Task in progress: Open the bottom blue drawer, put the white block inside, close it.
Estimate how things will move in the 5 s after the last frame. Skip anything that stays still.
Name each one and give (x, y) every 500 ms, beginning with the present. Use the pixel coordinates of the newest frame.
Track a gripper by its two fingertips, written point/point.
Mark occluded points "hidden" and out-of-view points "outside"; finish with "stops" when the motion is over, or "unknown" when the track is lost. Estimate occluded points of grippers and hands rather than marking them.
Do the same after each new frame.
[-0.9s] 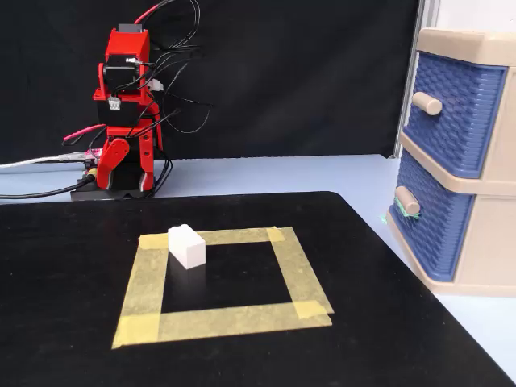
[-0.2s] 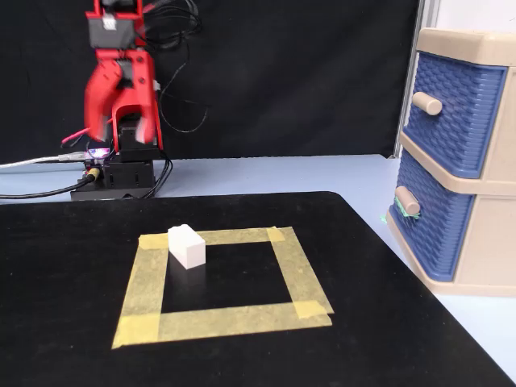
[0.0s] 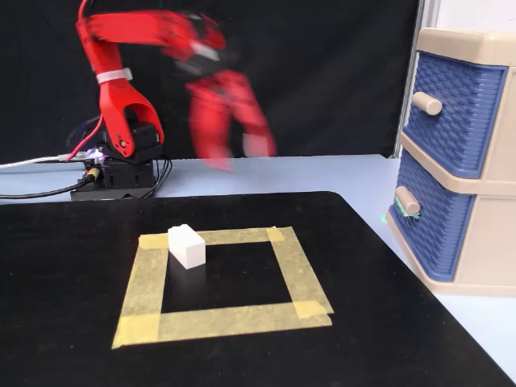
blue drawer with green-taped handle: (485, 213) (485, 213) (485, 213) (478, 213) (451, 211) (420, 209) (395, 207) (395, 207) (395, 207) (395, 207) (421, 209)
white block: (187, 246) (187, 246) (187, 246) (187, 246) (187, 246) (187, 246) (186, 246) (180, 246) (243, 207) (350, 143) hidden
red robot gripper: (221, 168)/(263, 155) (350, 233)/(359, 193) (398, 223)/(406, 183) (398, 219)/(406, 190) (323, 210)/(343, 190) (231, 200)/(264, 189) (157, 201)/(201, 196) (158, 243)/(199, 235) (225, 223)/(263, 210) (338, 161)/(370, 143) (366, 167)/(401, 147)

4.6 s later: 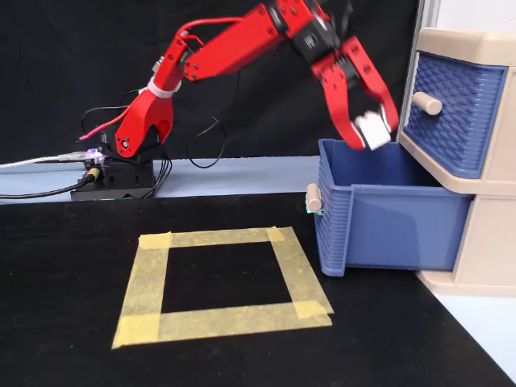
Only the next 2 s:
blue drawer with green-taped handle: (395, 207) (427, 209) (460, 211) (485, 213) (485, 213)
red robot gripper: (360, 148)/(392, 130) (367, 172)/(403, 151) (374, 196)/(415, 173) (330, 201)/(376, 182) (135, 145)/(182, 147)

